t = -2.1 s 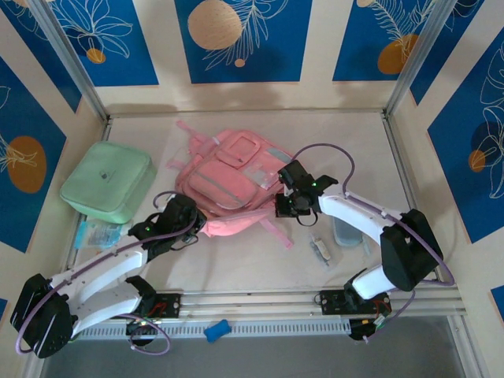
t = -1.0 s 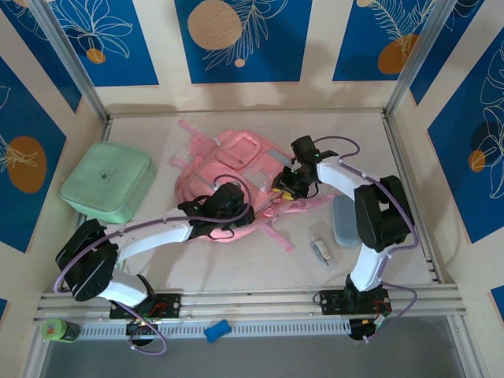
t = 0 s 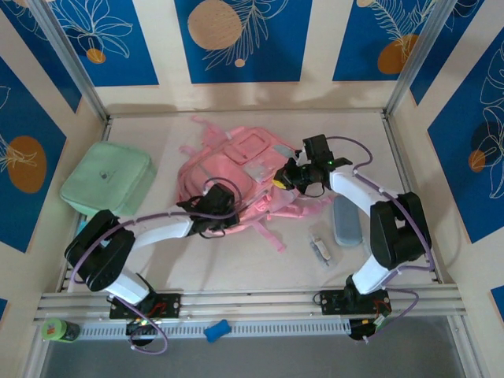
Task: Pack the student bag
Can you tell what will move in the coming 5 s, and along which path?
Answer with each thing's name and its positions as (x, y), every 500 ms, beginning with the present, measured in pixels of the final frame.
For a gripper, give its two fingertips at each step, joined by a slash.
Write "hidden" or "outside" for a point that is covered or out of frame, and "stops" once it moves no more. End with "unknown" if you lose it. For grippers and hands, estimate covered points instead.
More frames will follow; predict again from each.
pink backpack: (238, 176) (242, 170) (242, 169) (242, 169) (242, 169) (241, 169) (241, 169) (241, 168) (240, 166) stops
robot's left gripper: (232, 218)/(235, 217) (226, 196)/(240, 194) (261, 199)/(274, 201) (259, 193)/(271, 194) (261, 188)/(265, 188) (251, 187)/(251, 187) (260, 195)/(265, 195) (257, 192)/(267, 192) (255, 184)/(266, 184) (253, 178)/(255, 177) (249, 180)/(249, 180)
robot's right gripper: (275, 180)/(275, 181) (275, 178)/(276, 178) (276, 178)/(276, 178) (275, 178)/(276, 178) (276, 176)/(276, 176) (280, 176)/(280, 176) (277, 175)/(277, 175) (274, 176)/(274, 176) (271, 175)/(271, 175) stops

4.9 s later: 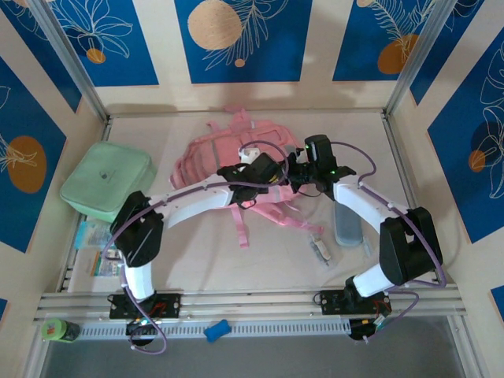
pink backpack: (238, 165) (235, 168) (236, 167) (239, 166) (244, 166) (240, 167) (237, 169) (234, 170) (235, 171) (243, 172) (245, 172)
robot's left gripper: (251, 178)/(251, 177) (241, 192)/(241, 192) (243, 192)/(244, 192) (237, 197)/(237, 197) (239, 203)/(240, 203) (240, 202)/(240, 202) (229, 200)/(229, 200) (247, 201)/(247, 201) (247, 201)/(247, 201) (230, 204)/(230, 204) (235, 208)/(235, 208)
robot's right gripper: (269, 173)/(269, 173) (269, 178)/(270, 179) (256, 185)/(260, 194) (272, 180)/(272, 180) (276, 177)/(277, 177) (275, 177)/(275, 177) (278, 173)/(278, 174) (275, 162)/(281, 168) (251, 187)/(255, 193) (273, 178)/(274, 178) (277, 175)/(277, 175)

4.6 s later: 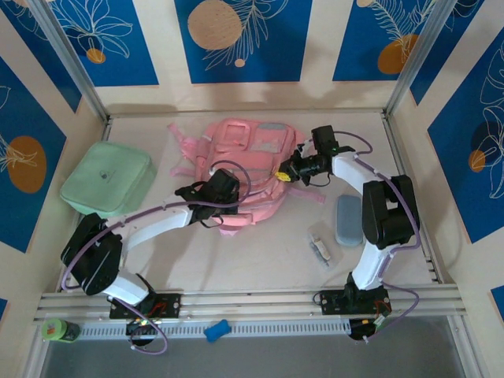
robot's left gripper: (230, 202)/(230, 202) (235, 208)/(236, 208) (234, 208)/(235, 208) (232, 203)/(232, 203) (232, 204)/(232, 204) (245, 211)/(246, 211) (219, 205)/(219, 205) (209, 187)/(209, 187) (217, 186)/(218, 187) (230, 195)/(230, 195) (222, 194)/(222, 195)
robot's right gripper: (278, 174)/(278, 174) (276, 175)/(276, 175) (276, 176)/(276, 176) (262, 187)/(270, 197) (257, 194)/(259, 196) (283, 180)/(283, 181) (286, 175)/(286, 176) (283, 171)/(283, 171) (266, 179)/(274, 189) (245, 189)/(255, 199) (256, 189)/(259, 193)

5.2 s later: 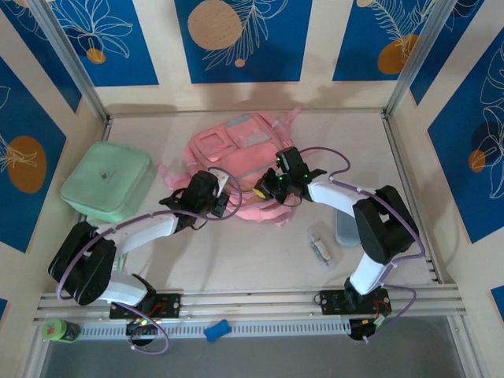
blue pencil case: (350, 220) (350, 220) (350, 220) (350, 220) (350, 220) (345, 219) (341, 217) (339, 216) (339, 214) (338, 201) (336, 195)
robot's left gripper: (221, 194)/(221, 194) (217, 184)/(217, 184) (206, 178)/(212, 179) (209, 195)/(223, 195) (242, 216)/(260, 219) (251, 217)/(271, 220) (245, 208)/(269, 213) (235, 202)/(260, 206) (234, 180)/(259, 191) (250, 173)/(268, 191) (259, 173)/(267, 182)
robot's right gripper: (258, 189)/(259, 189) (269, 181)/(269, 181) (259, 185)/(263, 188) (300, 170)/(321, 187) (352, 191)/(370, 214) (343, 210)/(358, 234) (329, 211)/(349, 232) (323, 217)/(346, 235) (326, 218)/(343, 231) (325, 200)/(342, 212) (323, 199)/(339, 211)

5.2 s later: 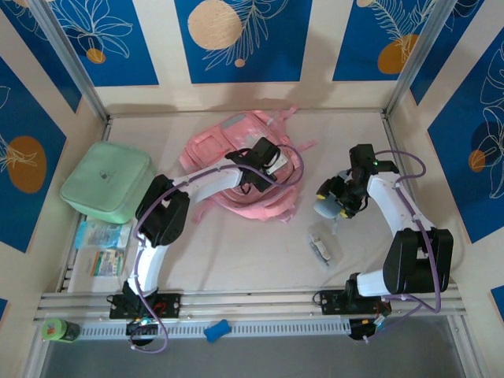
blue pencil case: (335, 195) (307, 183) (283, 176) (263, 170) (261, 161) hidden hidden hidden hidden hidden hidden
robot's left gripper: (264, 176)/(264, 176) (257, 148)/(257, 148) (256, 142)/(256, 142) (257, 142)/(257, 142) (259, 143)/(259, 143) (259, 145)/(259, 145) (253, 156)/(265, 157) (203, 177)/(218, 170) (206, 182)/(217, 175) (213, 184)/(219, 178) (216, 188)/(220, 183)
robot's right gripper: (322, 199)/(339, 211) (301, 189)/(319, 198) (259, 172)/(277, 180) (266, 182)/(280, 189) (260, 165)/(263, 167) (267, 168)/(277, 175) (282, 173)/(295, 180) (252, 199)/(269, 204) (257, 203)/(274, 209) (262, 201)/(278, 208) (265, 201)/(281, 208)

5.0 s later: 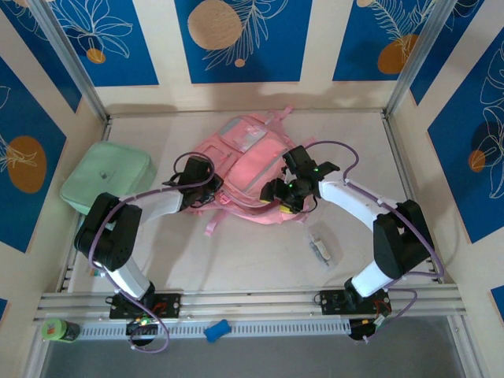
robot's left gripper: (216, 188)/(220, 183) (221, 184)/(221, 182) (225, 182)/(226, 182) (238, 187)/(238, 187) (241, 186)/(241, 186) (242, 185)/(242, 185) (243, 184)/(243, 183) (244, 182)/(244, 182) (241, 183)/(241, 183) (239, 181)/(239, 181) (238, 180)/(238, 180)
robot's right gripper: (265, 201)/(281, 208) (264, 201)/(281, 207) (261, 186)/(275, 192) (269, 176)/(285, 178) (251, 203)/(261, 203) (248, 196)/(256, 197) (249, 195)/(254, 195) (254, 193)/(254, 193) (270, 201)/(270, 201) (274, 201)/(275, 201) (268, 199)/(273, 197)

